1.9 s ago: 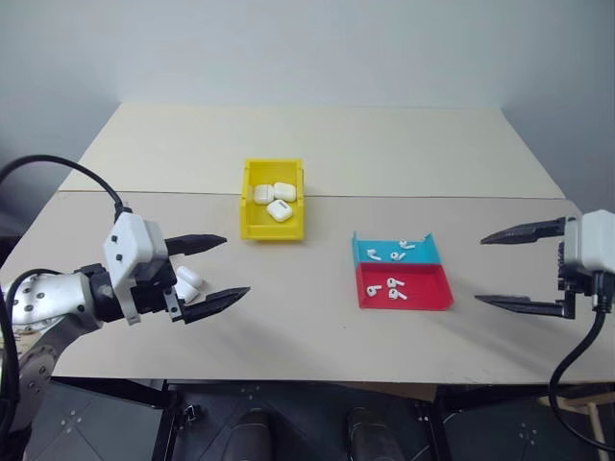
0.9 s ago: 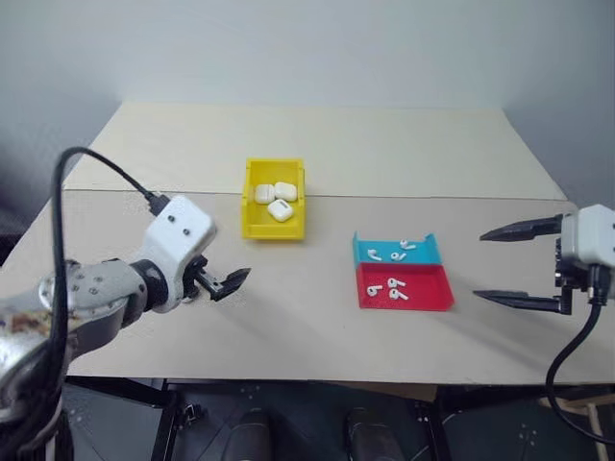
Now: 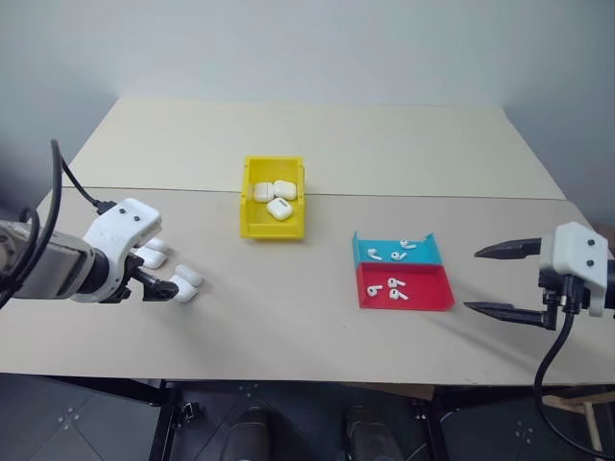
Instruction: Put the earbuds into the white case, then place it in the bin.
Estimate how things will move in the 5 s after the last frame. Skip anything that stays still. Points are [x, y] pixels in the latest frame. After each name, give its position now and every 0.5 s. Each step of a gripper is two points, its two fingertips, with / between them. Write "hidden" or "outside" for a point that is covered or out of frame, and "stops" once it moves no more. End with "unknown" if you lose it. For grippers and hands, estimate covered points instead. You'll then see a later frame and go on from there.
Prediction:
white earbud charging case: [184, 284] [184, 284] [184, 284] [184, 283] [184, 282] [238, 239] [276, 231] [281, 261] [283, 274] stops
left gripper: [144, 259]/[179, 289] [151, 263]/[180, 296] [169, 266]/[195, 297] [171, 268]/[195, 296] [173, 271]/[195, 295] [226, 233]/[254, 255] [263, 227]/[299, 246] [269, 252]/[304, 277] [272, 264]/[306, 292] stops
right gripper: [474, 255]/[463, 303] [478, 256]/[465, 303] [480, 259]/[467, 305] [482, 260]/[467, 306] [483, 261]/[467, 306] [489, 246]/[473, 293] [453, 252]/[450, 298] [412, 269]/[410, 298] [402, 277]/[399, 298] [397, 281]/[394, 300] [394, 284]/[392, 300]

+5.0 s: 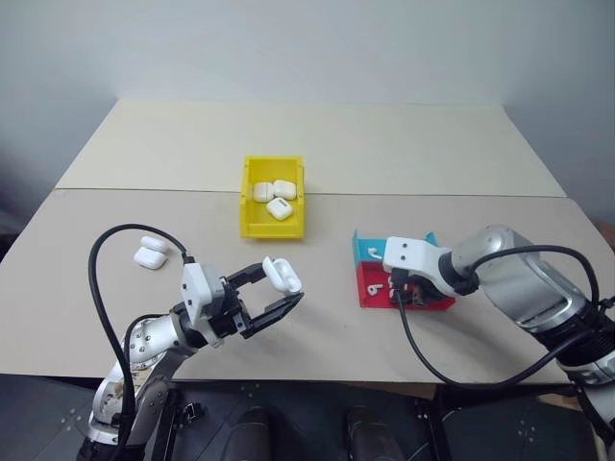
white earbud charging case: [283, 277] [283, 277] [284, 277] [285, 279] [285, 281] [284, 281] [284, 282] [284, 282] [284, 282] [286, 280] [315, 248]
white earbud: [397, 294] [469, 315] [487, 320] stops
white earbud: [395, 282] [395, 281] [395, 280] [395, 280] [397, 280] [397, 279] [396, 279] [396, 279] [396, 279] [397, 274] [406, 202]
left gripper: [271, 267]/[304, 294] [271, 268]/[303, 294] [273, 267]/[304, 294] [274, 270]/[305, 297] [273, 272]/[305, 299] [273, 273]/[305, 299] [273, 274]/[305, 300] [273, 274]/[305, 300] [273, 274]/[305, 300] [275, 271]/[307, 298] [303, 238]/[338, 272]
right gripper: [394, 284]/[392, 300] [393, 288]/[392, 295] [411, 272]/[410, 277] [402, 273]/[400, 282] [394, 273]/[393, 286] [398, 273]/[396, 286] [395, 272]/[394, 285] [393, 272]/[393, 284] [394, 274]/[394, 283] [396, 269]/[395, 279] [409, 194]/[402, 209]

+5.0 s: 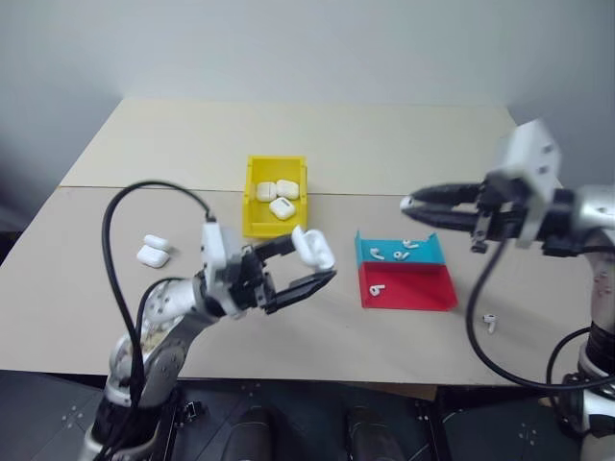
white earbud charging case: [313, 249] [337, 242] [341, 244] [341, 246] [341, 251] [312, 286] [303, 295] stops
white earbud: [406, 204] [406, 179] [360, 206] [347, 223] [347, 237] [318, 275] [307, 284] stops
left gripper: [302, 239]/[336, 272] [327, 227]/[359, 274] [331, 228]/[361, 278] [331, 230]/[361, 280] [332, 235]/[361, 284] [305, 269]/[328, 315] [297, 277]/[319, 321] [298, 275]/[323, 318] stops
right gripper: [409, 196]/[402, 210] [411, 164]/[401, 188] [364, 191]/[356, 217] [350, 209]/[343, 233] [352, 205]/[345, 255] [388, 190]/[381, 230] [384, 206]/[381, 237] [375, 226]/[373, 246] [371, 239]/[368, 252] [369, 245]/[367, 256] [368, 247]/[366, 256]

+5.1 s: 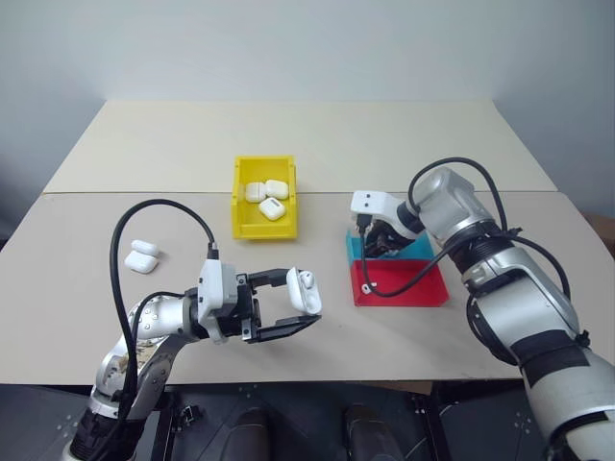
white earbud charging case: [304, 292] [304, 292] [304, 292] [317, 261] [336, 242] stops
white earbud: [307, 280] [307, 280] [307, 280] [322, 249] [342, 230] stops
white earbud: [369, 252] [369, 252] [370, 251] hidden [425, 167] [368, 219] [355, 243] [353, 246] [349, 252] stops
left gripper: [297, 276]/[322, 316] [297, 276]/[322, 316] [297, 276]/[322, 316] [309, 244]/[336, 288] [328, 226]/[356, 275] [327, 229]/[354, 278] [326, 227]/[353, 275] [327, 227]/[354, 275] [330, 228]/[357, 276] [328, 228]/[353, 274] [327, 227]/[353, 271]
right gripper: [368, 247]/[366, 256] [368, 247]/[366, 255] [370, 246]/[368, 255] [395, 175]/[391, 188] [425, 149]/[423, 174] [363, 205]/[360, 226] [352, 230]/[349, 251] [349, 232]/[346, 253] [346, 237]/[342, 257] [348, 236]/[347, 264] [364, 212]/[363, 234]

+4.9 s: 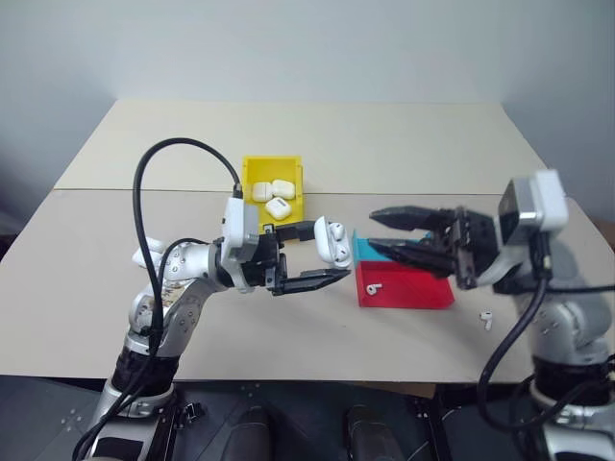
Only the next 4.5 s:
white earbud charging case: [332, 242] [345, 240] [347, 244] [348, 247] [330, 229] [296, 196] [268, 179] [266, 193] [265, 207] [263, 218]
left gripper: [325, 228]/[351, 272] [337, 226]/[360, 268] [340, 228]/[360, 269] [343, 230]/[359, 271] [323, 215]/[340, 250] [287, 188]/[308, 212] [257, 175]/[283, 189] [227, 200]/[255, 222] [198, 225]/[227, 256] [173, 249]/[203, 287]
right gripper: [369, 215]/[367, 242] [346, 199]/[346, 204] [339, 219]/[339, 224] [333, 239]/[333, 244] [347, 235]/[347, 239] [369, 218]/[369, 222] [388, 202]/[388, 205] [430, 223]/[430, 226] [472, 244]/[472, 248] [511, 263]/[511, 267]

